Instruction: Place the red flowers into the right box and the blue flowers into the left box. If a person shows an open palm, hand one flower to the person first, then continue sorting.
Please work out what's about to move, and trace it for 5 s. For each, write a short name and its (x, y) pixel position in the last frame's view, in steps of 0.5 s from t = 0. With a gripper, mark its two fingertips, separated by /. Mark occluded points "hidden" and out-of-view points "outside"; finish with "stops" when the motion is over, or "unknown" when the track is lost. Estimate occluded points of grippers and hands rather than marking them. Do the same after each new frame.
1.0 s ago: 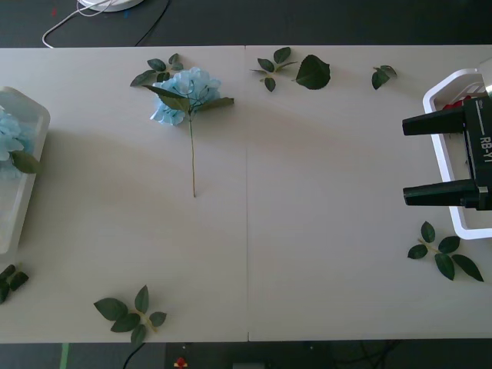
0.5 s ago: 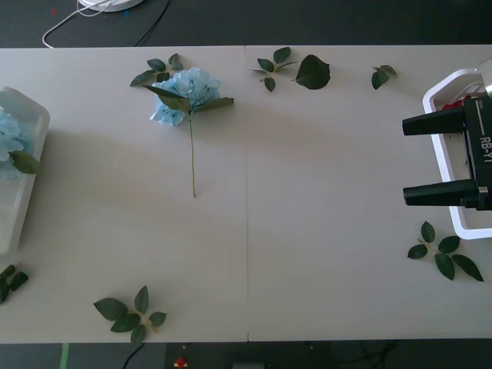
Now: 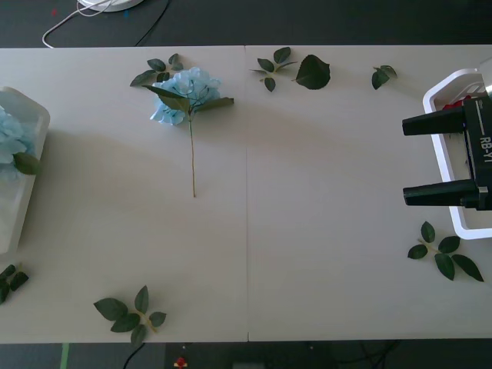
blue flower with long stem: (188, 106) (188, 106) (188, 106) (188, 106) (188, 106) (188, 106) (188, 106) (183, 101) (136, 61) (75, 12) hidden
green leaf sprig: (158, 71) (158, 71) (158, 71) (158, 71) (158, 71) (158, 71) (158, 71) (158, 71) hidden (144, 70) (144, 70)
robot's left gripper: outside outside outside (41, 70)/outside (163, 105)/(120, 115) (193, 148)/(155, 155) (209, 137)/(173, 144) (196, 147)/(192, 148) (150, 117)/(150, 117) (24, 20)/(24, 20) outside

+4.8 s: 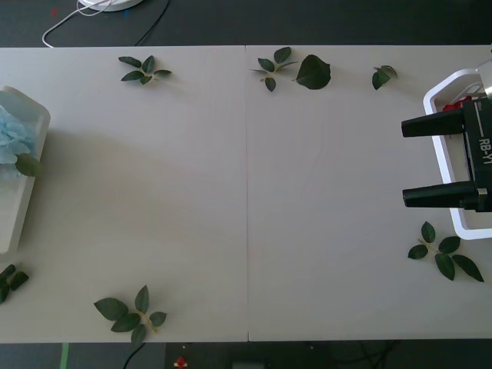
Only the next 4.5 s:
white plastic box: (14, 168) (14, 168) (14, 168) (13, 172) (12, 177) stops
robot's left gripper: outside outside outside outside outside outside outside (74, 162)/(29, 121) (125, 168)/(104, 105) (141, 196)/(124, 134)

